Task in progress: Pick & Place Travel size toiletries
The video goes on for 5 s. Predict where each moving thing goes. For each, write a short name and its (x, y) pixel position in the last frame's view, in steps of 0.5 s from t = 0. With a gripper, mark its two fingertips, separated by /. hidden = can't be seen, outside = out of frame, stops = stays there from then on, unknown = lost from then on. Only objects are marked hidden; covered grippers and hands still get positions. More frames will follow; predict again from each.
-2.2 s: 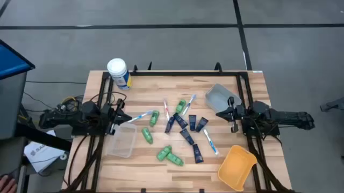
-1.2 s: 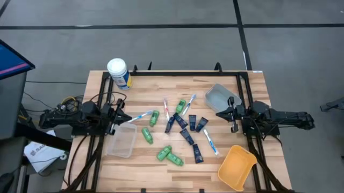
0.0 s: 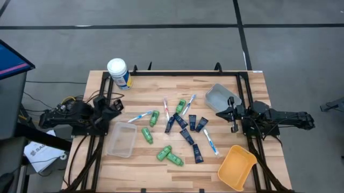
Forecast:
small green bottle: (154, 118) (154, 118) hidden (154, 118) (154, 118) (154, 118) (154, 118) (150, 121) (139, 128) (133, 132) hidden
robot's left gripper: (121, 112)/(121, 112) (104, 79)/(104, 79) (167, 113)/(166, 115) (160, 112)/(164, 116) (155, 118)/(160, 122) (150, 117)/(155, 121) (152, 120)/(156, 123) (153, 119)/(157, 121) (146, 127)/(149, 130) (122, 131)/(123, 135) (120, 132)/(122, 136)

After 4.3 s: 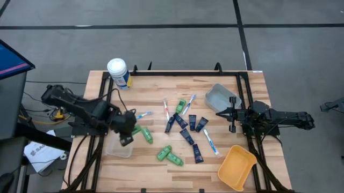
small green bottle: (133, 132) hidden hidden hidden (125, 137) stops
robot's left gripper: (128, 131)/(130, 135) (118, 131)/(120, 135) (119, 132)/(121, 137) (120, 134)/(123, 143) (140, 131)/(144, 139) (149, 128)/(152, 137) (154, 134)/(149, 143) (154, 138)/(149, 146) (153, 140)/(150, 145) (153, 141)/(151, 143) (163, 135)/(162, 138)

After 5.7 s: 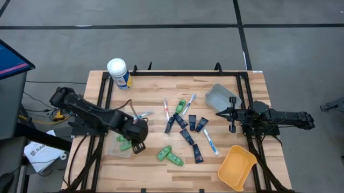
small green bottle: (128, 145) (118, 147) (123, 145) stops
small green bottle: (164, 153) (164, 153) (164, 153) (164, 153) (164, 153) (163, 153) (162, 153) (161, 152) (159, 147) (141, 140) (124, 137)
robot's left gripper: (139, 139)/(140, 142) (126, 138)/(128, 140) (127, 135)/(131, 139) (152, 134)/(157, 138) (169, 141)/(175, 146) (166, 143)/(171, 149) (166, 144)/(170, 149) (166, 146)/(168, 148) (168, 141)/(169, 143) (141, 127)/(143, 128) (125, 125)/(128, 126)

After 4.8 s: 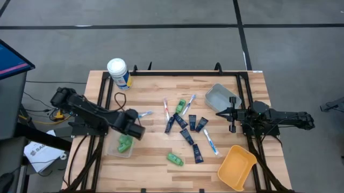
small green bottle: (175, 159) (175, 159) (175, 159) (175, 159) (175, 159) hidden hidden hidden hidden (126, 148) (126, 148)
robot's left gripper: (129, 125)/(132, 126) (123, 124)/(127, 127) (148, 129)/(153, 134) (182, 150)/(181, 159) (188, 161)/(185, 171) (182, 158)/(179, 167) (179, 156)/(177, 162) (170, 143)/(170, 150) (137, 138)/(140, 143) (120, 144)/(124, 149) (117, 141)/(122, 146)

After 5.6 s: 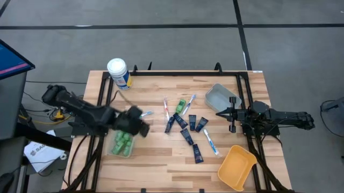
robot's left gripper: (143, 121)/(149, 125) (171, 100)/(176, 103) (180, 105)/(184, 108) (160, 100)/(163, 105) (139, 94)/(140, 99) (135, 98)/(134, 104) (133, 100)/(133, 106) (129, 99)/(128, 105) (127, 99)/(126, 105) stops
robot's right gripper: (215, 114)/(215, 114) (215, 114)/(215, 114) (215, 114)/(215, 114) (215, 110)/(215, 110) (216, 109)/(216, 109) (216, 104)/(216, 104) (228, 99)/(228, 99) (246, 81)/(246, 81) (215, 79)/(218, 76) (183, 86)/(192, 80) (179, 101)/(188, 97)

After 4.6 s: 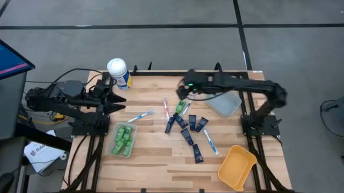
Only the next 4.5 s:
small green bottle: (181, 106) (181, 106) (181, 106) (181, 109) (179, 110) (174, 105) (158, 95) (150, 83) (146, 92) (145, 93)
robot's left gripper: (126, 100)/(126, 106) (126, 100)/(126, 106) (126, 100)/(126, 106) (126, 100)/(126, 106) (126, 100)/(126, 106) (126, 100)/(126, 106) (126, 93)/(127, 99) (142, 95)/(142, 101) (151, 97)/(148, 104) (151, 94)/(148, 102)
robot's right gripper: (179, 88)/(188, 82) (178, 103)/(186, 99) (177, 103)/(186, 100) (177, 106)/(185, 103) (178, 110)/(184, 107) (173, 106)/(177, 103) (149, 86)/(153, 83) (142, 79)/(144, 75) (140, 89)/(142, 84) (140, 89)/(142, 84)

